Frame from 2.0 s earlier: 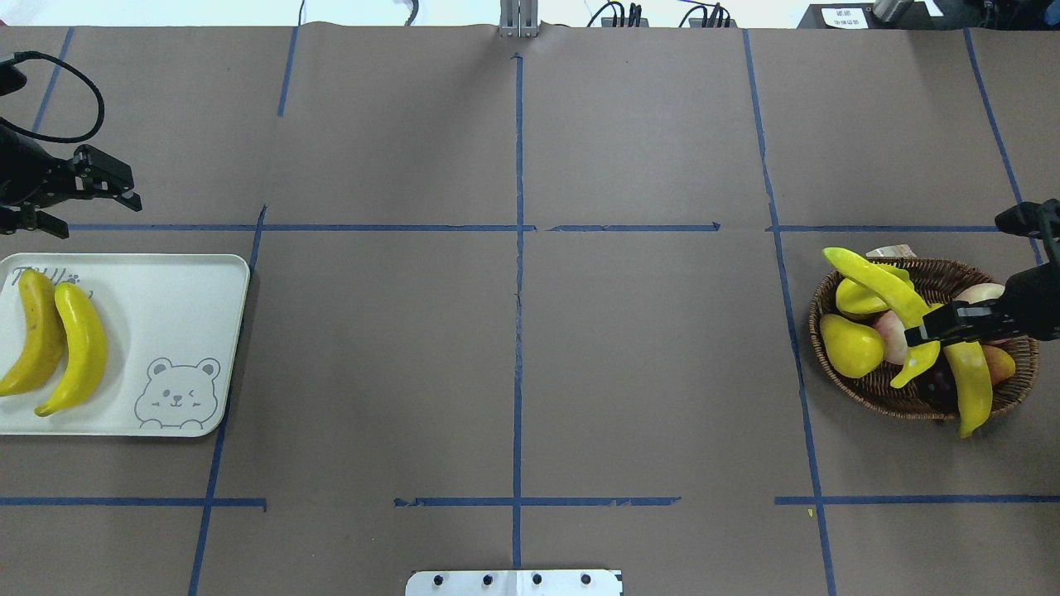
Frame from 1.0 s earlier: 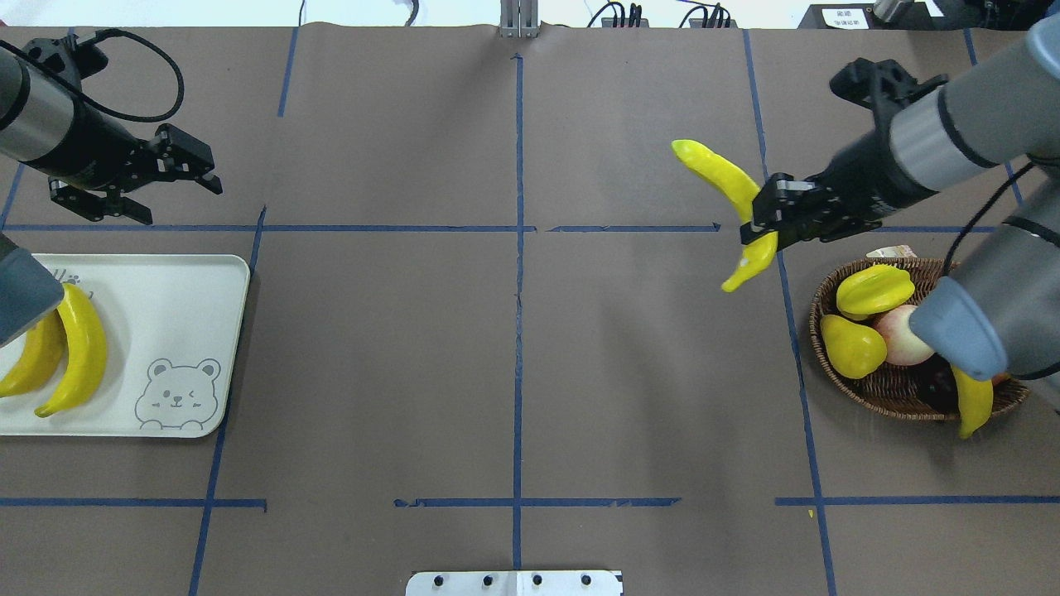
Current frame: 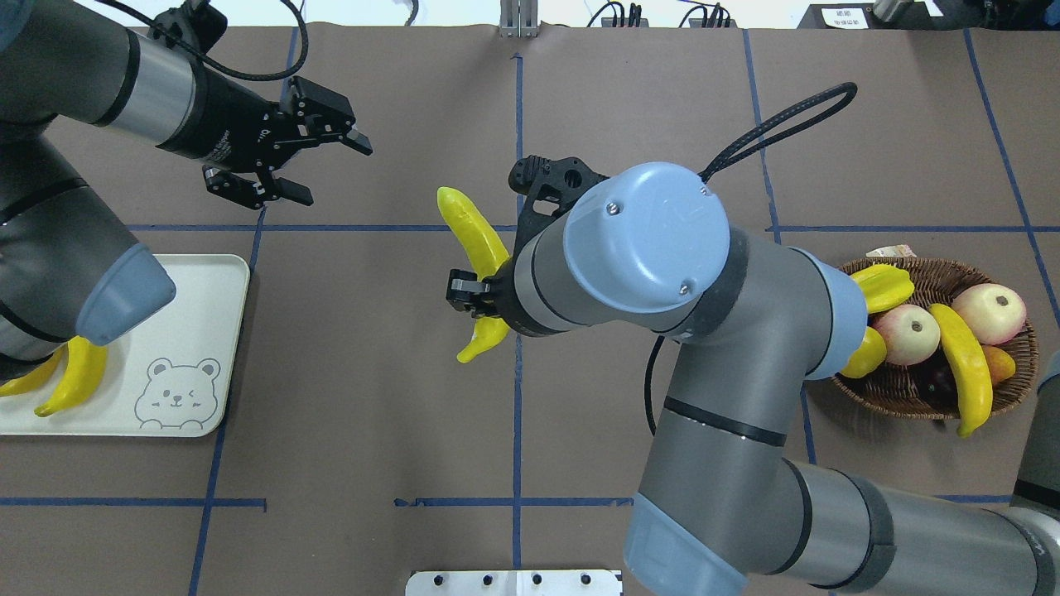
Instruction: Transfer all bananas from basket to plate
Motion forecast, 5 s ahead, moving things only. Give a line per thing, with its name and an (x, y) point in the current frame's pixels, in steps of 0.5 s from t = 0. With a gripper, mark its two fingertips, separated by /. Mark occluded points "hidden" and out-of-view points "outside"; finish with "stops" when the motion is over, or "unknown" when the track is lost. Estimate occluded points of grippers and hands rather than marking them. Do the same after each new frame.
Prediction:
slender yellow banana: (480, 270) (450, 278) (449, 285) (449, 286) (444, 293) (438, 287) (330, 277) (184, 292) (134, 304) (126, 311) (128, 318)
robot's left gripper: (314, 196)/(368, 150) (381, 225)/(437, 179) (413, 276)/(470, 234) (426, 286)/(475, 252) (442, 280)/(466, 264) (437, 276)/(461, 260) (342, 267)/(365, 254) (187, 282)/(211, 276) (131, 300)/(156, 295) (102, 294)/(150, 286) (106, 282)/(171, 270)
robot's right gripper: (480, 308)/(513, 315) (448, 320)/(483, 325) (446, 320)/(480, 326) (447, 320)/(481, 326) (442, 319)/(483, 326) (422, 314)/(505, 327) (465, 301)/(549, 316) (492, 292)/(574, 308) (497, 292)/(578, 308) (501, 289)/(582, 305) (567, 285)/(645, 301)

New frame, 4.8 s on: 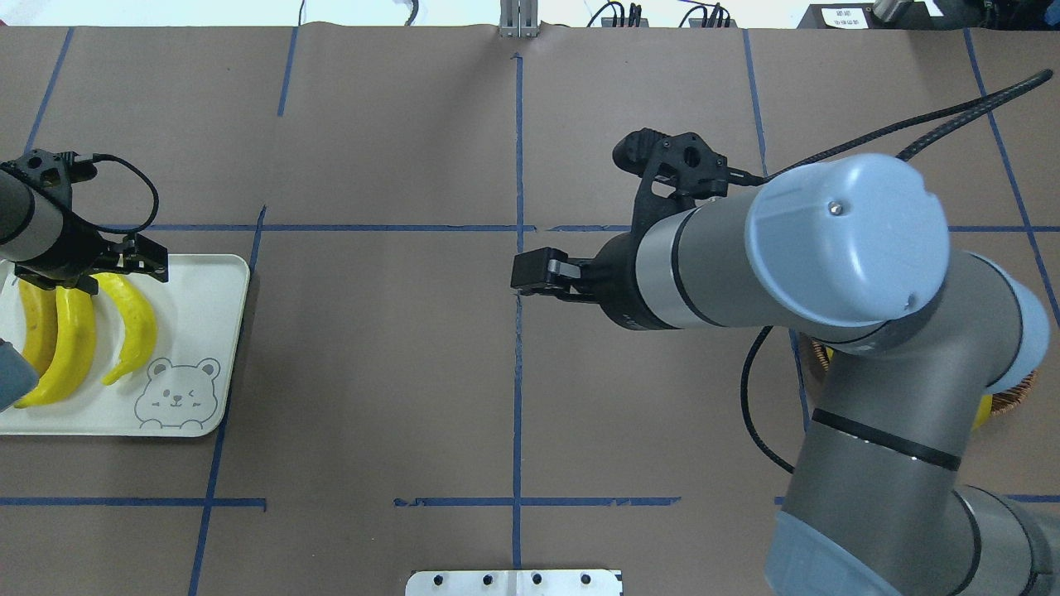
darker yellow banana: (967, 368) (967, 368) (967, 368) (967, 368) (967, 368) (967, 368) (967, 368) (946, 324) (920, 268) (861, 229) (700, 244)
robot's left gripper: (97, 288)/(163, 277) (118, 266)/(184, 254) (136, 253)/(202, 239) (147, 249)/(212, 233) (153, 252)/(218, 237) (158, 251)/(223, 235) (160, 250)/(225, 233) (161, 250)/(226, 233) (173, 250)/(237, 234) (188, 243)/(252, 225) (221, 230)/(281, 204)
robot's right gripper: (527, 286)/(607, 303) (647, 304)/(724, 313) (800, 331)/(875, 323) (921, 364)/(997, 347) (946, 380)/(1019, 365) (951, 385)/(1023, 372) (949, 388)/(1017, 376) (954, 386)/(983, 381) (990, 322)/(1022, 319) (822, 238)/(850, 238) (624, 247)/(652, 250)

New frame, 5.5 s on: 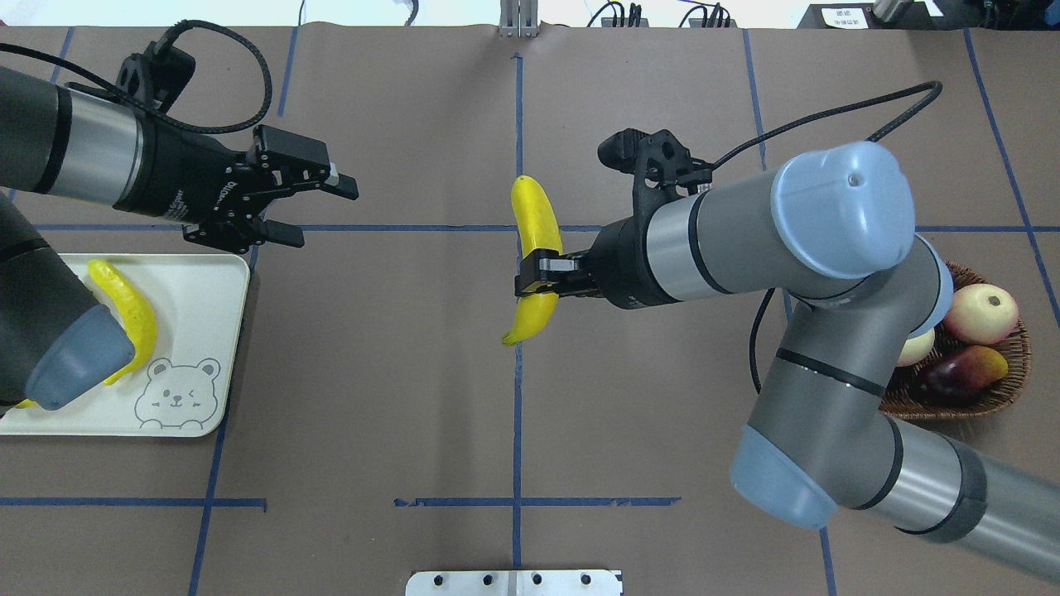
darker yellow banana: (537, 260) (472, 285) (450, 296) (442, 306) (438, 315) (433, 320) (423, 313) (343, 290) (203, 294) (178, 307) (173, 317)
robot's left gripper: (304, 235)/(355, 192) (367, 221)/(416, 168) (403, 247)/(454, 196) (422, 275)/(473, 229) (442, 290)/(480, 258) (458, 293)/(477, 278) (451, 286)/(470, 271) (370, 256)/(388, 244) (221, 274)/(241, 265) (176, 289)/(196, 282) (169, 298)/(200, 287)
robot's right gripper: (521, 286)/(549, 288) (451, 319)/(481, 320) (426, 327)/(457, 328) (419, 335)/(451, 336) (415, 343)/(447, 344) (404, 344)/(450, 344) (396, 343)/(472, 345) (445, 348)/(520, 349) (479, 348)/(550, 349) (488, 345)/(558, 346) (491, 340)/(561, 342)

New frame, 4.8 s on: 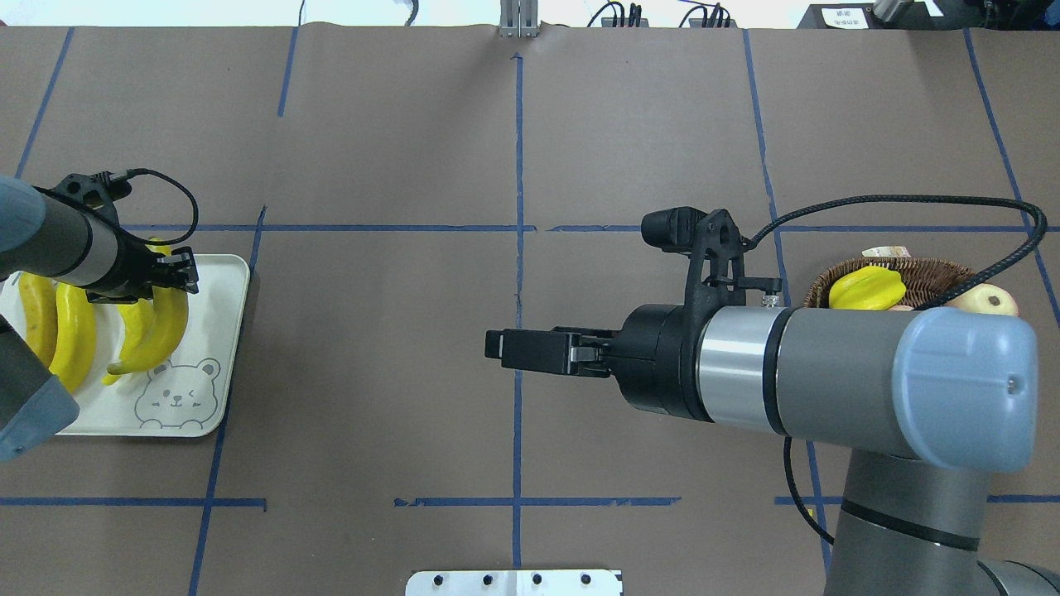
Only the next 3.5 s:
darker yellow banana: (162, 315) (189, 320) stops
robot's left gripper: (172, 294)/(193, 287) (158, 301)/(216, 283) (109, 255)/(176, 245) outside/(8, 198) outside outside outside outside
robot's right gripper: (490, 342)/(560, 344) (504, 333)/(573, 336) (616, 271)/(684, 276) (807, 192)/(876, 176) (1008, 175)/outside outside outside outside

